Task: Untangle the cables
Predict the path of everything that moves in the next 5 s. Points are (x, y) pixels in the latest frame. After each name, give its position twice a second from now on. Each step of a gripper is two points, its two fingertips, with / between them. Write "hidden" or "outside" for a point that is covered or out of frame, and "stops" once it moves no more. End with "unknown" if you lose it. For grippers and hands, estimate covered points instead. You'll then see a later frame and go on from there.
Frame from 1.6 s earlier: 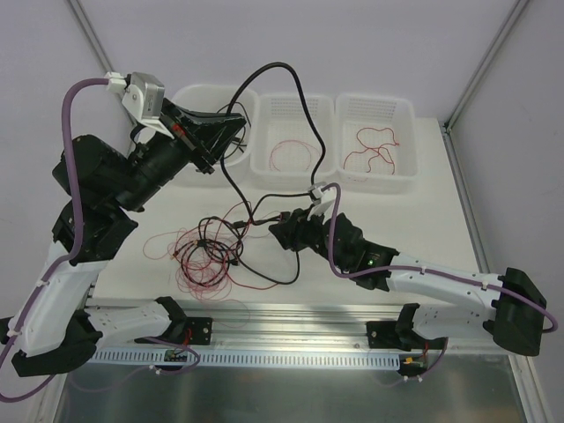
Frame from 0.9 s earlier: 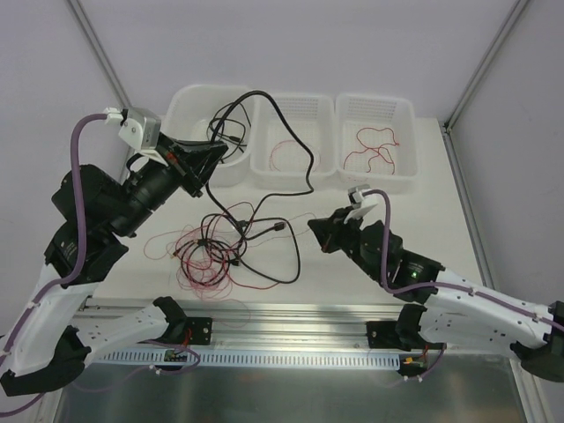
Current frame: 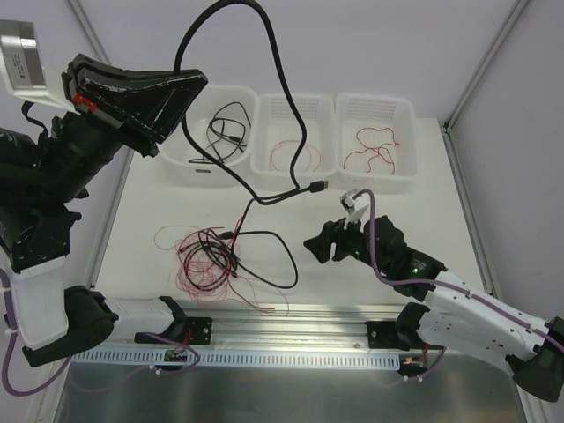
long thick black cable: (244, 155) (243, 167) (244, 175) (254, 177) (246, 180) (233, 183) (233, 189) (234, 195) (253, 193) (318, 177) (339, 187)
short black cable: (211, 255) (213, 254) (225, 255) (265, 263) (278, 268) (271, 269) (271, 269) (271, 269) (274, 268) (281, 266) (285, 265)
coiled black cable: (207, 266) (207, 266) (217, 268) (251, 275) (263, 282) (258, 285) (258, 285) (258, 285) (261, 283) (266, 280) (269, 279)
red wire: (223, 258) (224, 259) (234, 257) (259, 250) (266, 257) (264, 266) (264, 266) (264, 266) (269, 255) (279, 243) (281, 248)
bundle of thin pink wires: (205, 269) (205, 269) (216, 270) (248, 277) (260, 282) (257, 284) (257, 284) (257, 284) (259, 283) stops
robot's left gripper: (200, 71)/(201, 73) (193, 90)/(194, 92) (190, 117)/(192, 118) (164, 133)/(166, 134) (138, 119)/(140, 120) (154, 128)/(155, 128) (156, 136)/(157, 137) (160, 144)/(161, 145) (185, 160)/(186, 161) (222, 181)/(225, 183) (220, 186)/(252, 199)
robot's right gripper: (305, 242)/(322, 234) (268, 248)/(279, 235) (291, 254)/(292, 254) (428, 206)/(429, 206) (375, 248)/(406, 245) (292, 235)/(313, 222) (244, 218)/(256, 209) (242, 212)/(243, 211) (276, 184)/(276, 184) (369, 102)/(369, 102) (357, 90)/(358, 90)

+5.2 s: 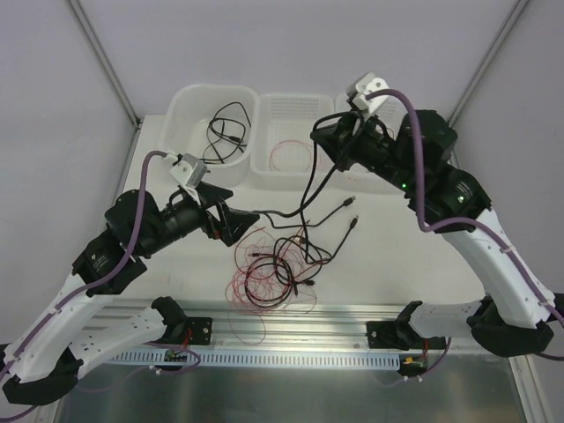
long thick black cable: (314, 202) (318, 210) (318, 212) (318, 213) (308, 178) (300, 150) (296, 152) (291, 159) (284, 164) (289, 158) (297, 177)
short black cable: (285, 264) (285, 264) (285, 264) (285, 264) (278, 271) (276, 275) (278, 276) (279, 276) (279, 276) (284, 275) (284, 275)
red wire: (281, 249) (283, 252) (283, 253) (283, 253) (272, 246) (266, 245) (267, 247) (270, 247) (275, 244) (283, 231) (302, 232)
robot's left gripper: (234, 192)/(260, 213) (276, 201)/(296, 220) (286, 214)/(299, 235) (307, 224)/(310, 229) (286, 180)/(286, 181) (253, 116)/(254, 117) (255, 121)/(256, 122) (261, 130)/(262, 131) (250, 144)/(251, 145) (242, 140)/(243, 141) (251, 153)/(252, 154)
robot's right gripper: (315, 131)/(315, 131) (295, 157)/(295, 157) (297, 160)/(297, 160) (297, 163)/(297, 163) (317, 211)/(336, 195) (322, 254)/(340, 244) (294, 246)/(304, 233) (273, 250)/(279, 238) (278, 234)/(278, 234) (332, 177)/(332, 177) (320, 204)/(321, 204)

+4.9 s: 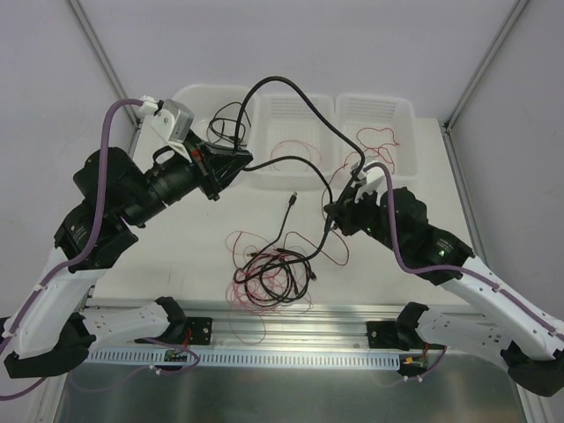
long thick black cable: (297, 178) (297, 171) (270, 173) (250, 135) (234, 144) (218, 177) (212, 191) stops
red wire: (302, 232) (298, 236) (294, 240) stops
robot's left gripper: (251, 153)/(252, 154) (249, 158)/(250, 159) (254, 174)/(255, 175) (219, 96)/(221, 96) (179, 62)/(181, 62) (192, 141)/(193, 141) (170, 132)/(200, 125) (170, 165)/(203, 157) (195, 234)/(222, 227) (201, 221)/(222, 215) (212, 220)/(213, 219)
robot's right gripper: (326, 206)/(326, 206) (307, 179)/(307, 179) (297, 230)/(305, 226) (326, 250)/(353, 237) (346, 255)/(375, 242) (350, 260)/(378, 248) (349, 261)/(378, 249) (353, 264)/(380, 252) (351, 267)/(378, 256) stops

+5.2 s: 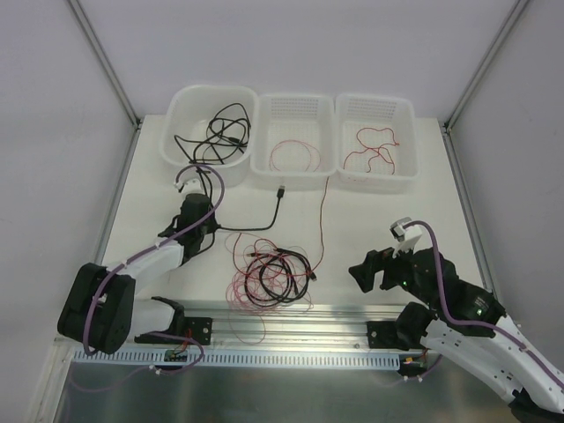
long thick black cable: (213, 188) (211, 148) (210, 109) (213, 97) (218, 109) (217, 113) (205, 80) (212, 118) (215, 127) (211, 128) (207, 126)
robot's left gripper: (211, 217)/(212, 217) (200, 148)/(201, 148) (186, 83)/(188, 83) (199, 82)/(200, 82) (205, 105)/(207, 105) (203, 116)/(204, 116) (180, 65)/(182, 64) (203, 109)/(204, 109) (213, 140)/(214, 139) (192, 133)/(220, 126) (182, 177)/(214, 173)
robot's right gripper: (351, 268)/(377, 257) (350, 268)/(377, 258) (353, 269)/(380, 258) (351, 269)/(379, 259) (351, 270)/(379, 259) (350, 269)/(378, 259) (350, 269)/(378, 259) (349, 269)/(377, 259) (348, 270)/(377, 259) (345, 267)/(373, 256) (303, 282)/(321, 261)

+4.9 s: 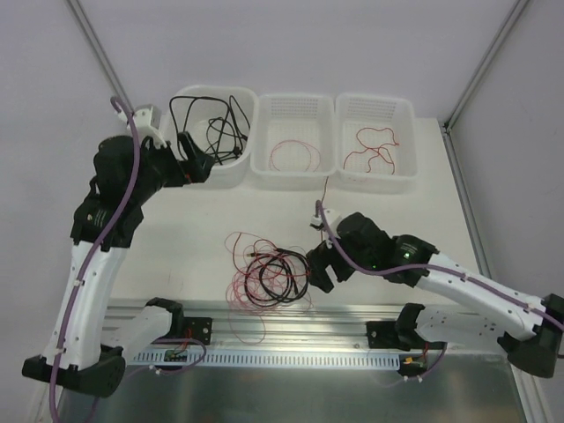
red wire: (291, 241) (291, 241) (291, 241) (297, 203) (374, 175) (367, 180) (401, 109) (397, 103) (378, 135) (371, 139) (364, 143)
robot's left gripper: (182, 160)/(215, 157) (182, 245)/(213, 238) (183, 241)/(213, 234) (202, 238)/(229, 235) (212, 236)/(237, 236) stops
robot's right gripper: (311, 281)/(331, 261) (268, 282)/(276, 265) (270, 279)/(270, 278) (289, 187)/(289, 187) (362, 163)/(362, 163) (391, 139)/(391, 139) (409, 48)/(409, 48) (403, 42)/(404, 42) (375, 124)/(375, 124) (361, 151)/(368, 154) (370, 129)/(395, 135)

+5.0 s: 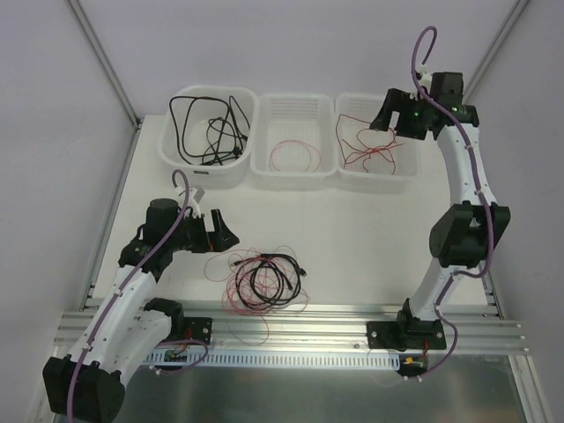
short black cable: (277, 277) (277, 277) (277, 276) (286, 259) (315, 195) (334, 235) (314, 227) (303, 220) (297, 211) (291, 200) (291, 177)
robot's left gripper: (214, 239)/(238, 238) (214, 237)/(238, 237) (215, 239)/(239, 239) (222, 243)/(244, 244) (235, 254)/(257, 255) (248, 240)/(266, 244) (265, 250)/(281, 242) (276, 257)/(290, 236) (268, 244)/(274, 223) (269, 222)/(269, 221) (266, 153)/(267, 153)
robot's right gripper: (371, 128)/(396, 134) (311, 228)/(332, 216) (288, 260)/(297, 256) (299, 235)/(299, 235) (362, 177)/(362, 177) (347, 201)/(347, 201) (338, 192)/(339, 192) (327, 187)/(328, 187) (318, 184)/(318, 184) (316, 187)/(318, 187) (323, 211)/(354, 203)

